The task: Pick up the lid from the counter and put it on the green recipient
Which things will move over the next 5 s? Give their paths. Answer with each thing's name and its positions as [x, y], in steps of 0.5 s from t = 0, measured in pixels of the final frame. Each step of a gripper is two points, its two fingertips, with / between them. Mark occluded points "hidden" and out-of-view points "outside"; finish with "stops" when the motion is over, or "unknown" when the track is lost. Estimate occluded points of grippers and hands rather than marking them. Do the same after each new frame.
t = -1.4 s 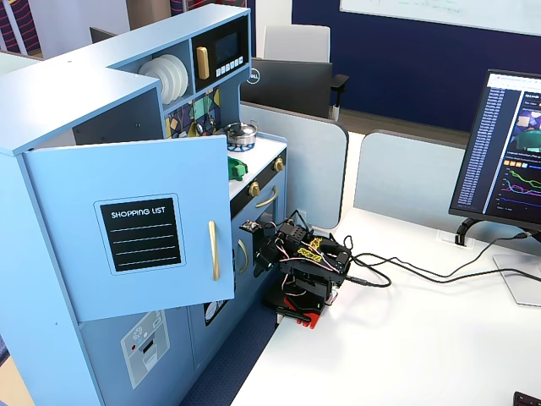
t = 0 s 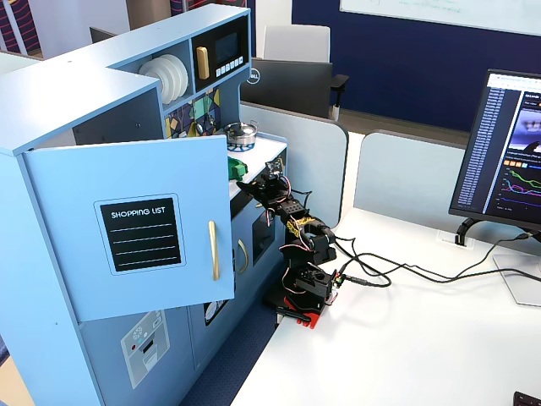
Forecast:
green pot: [221, 163] [221, 163] [221, 163] [221, 163] [214, 148] [206, 140] hidden hidden hidden hidden hidden
black robot gripper: [238, 182]/[237, 184] [233, 178]/[231, 180] [238, 172]/[226, 175] [234, 168]/[230, 171] [228, 152]/[225, 155] [221, 142]/[217, 146] [217, 148]/[214, 153] [213, 155]/[210, 159] [211, 159]/[208, 166] [215, 160]/[209, 173] [230, 170]/[221, 184]

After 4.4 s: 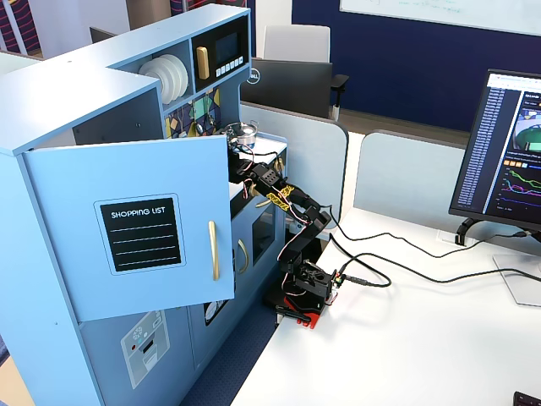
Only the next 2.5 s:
black robot gripper: [211, 158]/[207, 171] [227, 168]/[219, 182] [240, 195]/[231, 206] [244, 260]/[244, 262] [252, 275]/[254, 277] [253, 277]/[254, 278]

